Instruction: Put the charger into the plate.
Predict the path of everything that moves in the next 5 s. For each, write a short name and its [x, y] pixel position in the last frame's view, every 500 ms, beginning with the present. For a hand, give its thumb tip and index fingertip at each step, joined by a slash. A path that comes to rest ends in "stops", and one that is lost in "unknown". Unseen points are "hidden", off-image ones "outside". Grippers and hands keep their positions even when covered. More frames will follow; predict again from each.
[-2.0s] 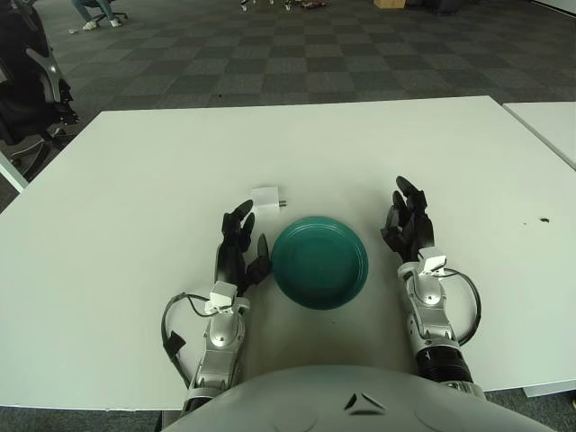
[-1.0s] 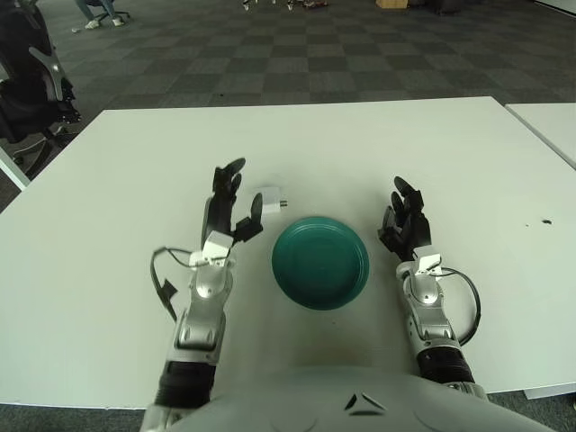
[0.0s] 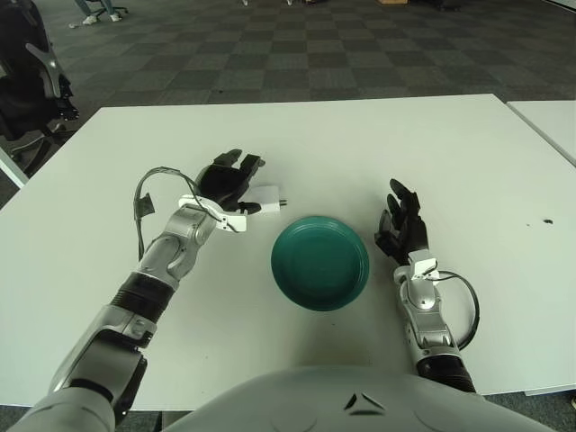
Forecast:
white charger: [266, 199] [266, 199] [266, 199] [266, 199] [266, 199] [269, 198] [275, 192] stops
left robot hand: [260, 208]/[264, 163] [256, 216]/[265, 172] [252, 224]/[267, 180] [254, 224]/[267, 182] [260, 219]/[267, 176] [268, 214]/[272, 174] [278, 200]/[272, 168] [279, 202]/[273, 171] [278, 204]/[274, 173] [276, 204]/[274, 174] [274, 205]/[274, 175]

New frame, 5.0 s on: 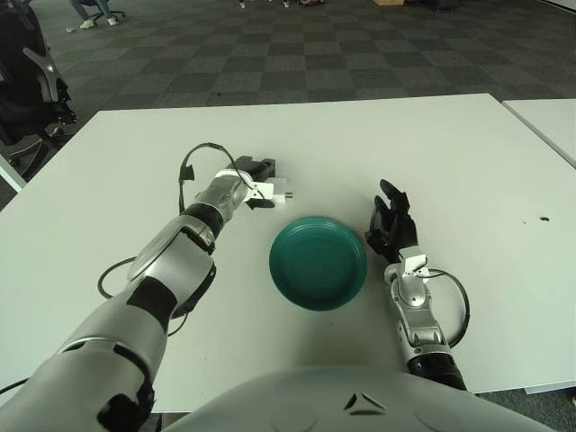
white charger: [273, 192] [275, 191] [277, 187] [274, 175] [284, 177] [300, 192] [313, 213] [323, 240] [318, 246] [317, 244] [314, 242]
left robot hand: [274, 205]/[274, 175] [275, 204]/[277, 175] [276, 201]/[279, 173] [272, 192]/[279, 160] [279, 196]/[290, 161] [291, 212]/[306, 172] [303, 232]/[322, 192] [313, 258]/[336, 220] [306, 264]/[330, 225] stops

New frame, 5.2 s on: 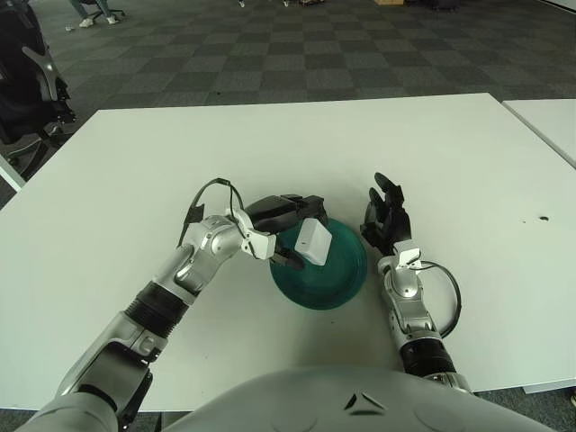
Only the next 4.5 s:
white charger: [313, 241] [301, 245] stops
teal plate: [320, 263] [313, 252] stops
left robot hand: [303, 266]/[326, 223] [302, 269]/[335, 215] [296, 270]/[338, 208] [294, 248]/[320, 178] [291, 220]/[296, 142] [270, 197]/[258, 143] [256, 216]/[243, 162] [259, 224]/[247, 171] [259, 225]/[249, 174] [253, 227]/[242, 174]
right robot hand: [371, 203]/[375, 173] [369, 201]/[373, 172] [368, 200]/[373, 172] [369, 200]/[373, 172] [369, 201]/[373, 173] [366, 201]/[370, 172] [366, 200]/[371, 171] [366, 195]/[369, 166] [370, 191]/[371, 160] [373, 190]/[372, 155]

